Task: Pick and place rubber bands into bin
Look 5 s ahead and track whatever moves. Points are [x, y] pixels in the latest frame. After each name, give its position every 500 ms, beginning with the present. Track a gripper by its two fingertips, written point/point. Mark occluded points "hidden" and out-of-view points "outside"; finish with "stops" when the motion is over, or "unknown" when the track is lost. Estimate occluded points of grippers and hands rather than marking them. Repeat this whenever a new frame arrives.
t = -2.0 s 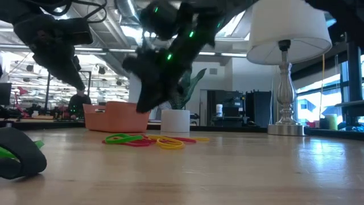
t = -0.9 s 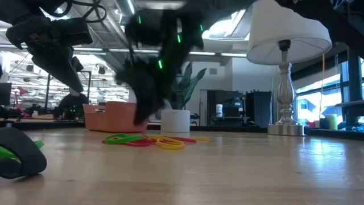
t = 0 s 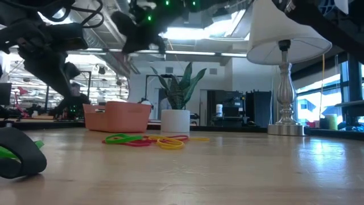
green rubber band: [17, 150] [17, 150] [17, 150] [17, 150] [17, 150] [17, 150] [17, 150] [48, 125] [80, 99] [111, 73] hidden
thin rubber band: [126, 74] [127, 98] hidden hidden hidden hidden hidden hidden hidden hidden hidden
robot's left gripper: [71, 98]/[71, 98] [71, 99]/[70, 99] [72, 99]/[72, 99] [80, 91]/[80, 91] [97, 85]/[97, 85] [82, 73]/[82, 73] outside outside [42, 90]/[42, 90] [113, 70]/[113, 70] [112, 107]/[112, 107]
robot's right gripper: [122, 51]/[122, 51] [127, 85]/[130, 85] [133, 86]/[139, 86] [154, 88]/[154, 88] [208, 77]/[208, 77] [272, 78]/[272, 79] [287, 91]/[286, 92] [287, 91]/[286, 92] [284, 90]/[283, 90] [268, 81]/[268, 81] [259, 80]/[260, 81]

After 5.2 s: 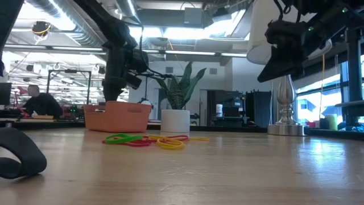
wide black band: [17, 154] [17, 154] [17, 154] [17, 154] [17, 154] [13, 154] [5, 154] stops
dark rubber band: hidden hidden hidden hidden hidden hidden [38, 99] [90, 89] hidden hidden hidden
robot's left gripper: [110, 112]/[110, 112] [108, 94]/[110, 94] [106, 63]/[106, 63] [70, 40]/[64, 36] [33, 116]/outside outside [37, 61]/[37, 61] [99, 65]/[99, 65] [114, 94]/[114, 94] [114, 93]/[114, 94] [116, 78]/[118, 77]
robot's right gripper: [258, 81]/[258, 82] [257, 82]/[257, 83] [257, 82]/[257, 83] [258, 82]/[258, 83] [259, 82]/[259, 82] [259, 82]/[259, 82] [258, 81]/[258, 81] [239, 64]/[239, 64] [208, 76]/[208, 76] [207, 96]/[208, 97] [206, 116]/[205, 117]

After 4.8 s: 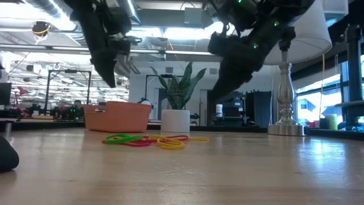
small yellow rubber band: [197, 139] [197, 139] [197, 139] [177, 87] [156, 35] [132, 73] hidden hidden hidden hidden hidden
long yellow rubber band: [168, 142] [168, 142] [168, 142] [168, 142] [168, 142] [168, 142] [168, 142] [168, 142] [168, 142] [168, 142] [171, 134]
robot's left gripper: [113, 88]/[114, 88] [111, 67]/[113, 63] [81, 84]/[83, 79] [61, 101]/[60, 99] [64, 102]/[64, 101] [71, 99]/[70, 98] [71, 99]/[70, 98] [73, 98]/[73, 97] stops
robot's right gripper: [208, 101]/[208, 101] [203, 135]/[202, 134] [202, 147]/[202, 147] [198, 73]/[198, 73] [149, 31]/[149, 31] [125, 70]/[126, 70] [125, 76]/[129, 77] [144, 73]/[144, 73] [173, 111]/[173, 111] [172, 133]/[175, 134] [173, 146]/[174, 146]

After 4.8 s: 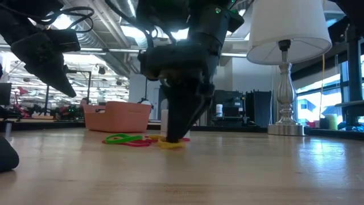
long yellow rubber band: [168, 142] [174, 121] [171, 92] [155, 70] [133, 66] [114, 91] [93, 112] [89, 116] stops
robot's left gripper: [74, 97]/[74, 96] [75, 96]/[75, 95] [77, 95]/[77, 94] [84, 91]/[84, 90] [93, 87]/[94, 86] [92, 88]/[93, 87] [91, 89]/[91, 87] [90, 89]/[90, 87] [94, 77]/[94, 75] [100, 65]/[100, 63] [121, 69]/[121, 68]
robot's right gripper: [170, 144]/[173, 144] [187, 129]/[187, 129] [175, 63]/[175, 63] [146, 35]/[146, 35] [134, 45]/[134, 45] [107, 71]/[108, 71] [118, 89]/[122, 88] [124, 77]/[128, 77] [140, 73]/[140, 73] [154, 85]/[154, 85] [227, 87]/[227, 87]

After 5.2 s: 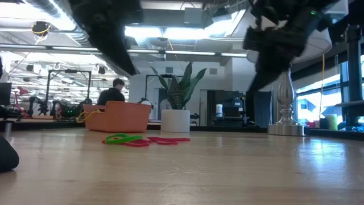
pink rubber band: [168, 140] [168, 140] [168, 140] [168, 140] [168, 140] [166, 126] [128, 105] [74, 116] [72, 128] [83, 123] [97, 115]
robot's left gripper: [134, 74]/[133, 73] [147, 102]/[146, 101] [153, 122]/[154, 122] [164, 133]/[166, 134] [158, 148]/[160, 149] [160, 130]/[160, 130] [139, 79]/[139, 79] [75, 110]/[75, 110] [78, 127]/[78, 127] [89, 117]/[89, 117] [102, 101]/[103, 101]
robot's right gripper: [246, 93]/[246, 93] [262, 108]/[262, 108] [262, 108]/[262, 108] [259, 106]/[259, 106] [257, 104]/[257, 104] [257, 104]/[257, 104] [257, 104]/[257, 104] [246, 95]/[246, 95] [232, 80]/[232, 80] stops

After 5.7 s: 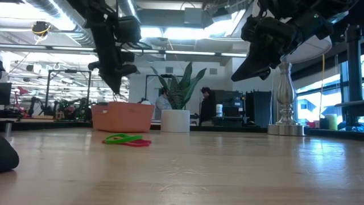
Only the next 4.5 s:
robot's left gripper: [117, 93]/[117, 93] [121, 113]/[122, 113] [123, 114]/[127, 114] [120, 100]/[126, 101] [125, 79]/[126, 79] [128, 55]/[128, 55] [129, 47]/[129, 47] [131, 48]/[131, 48] [142, 42]/[142, 42] [173, 17]/[173, 17]
robot's right gripper: [232, 80]/[232, 80] [231, 79]/[231, 79] [230, 78]/[230, 79] [231, 78]/[230, 79] [231, 78]/[231, 79] [231, 78]/[231, 79] [235, 83]/[235, 84] [232, 80]/[232, 81] [223, 67]/[223, 68] [222, 66]/[223, 67]

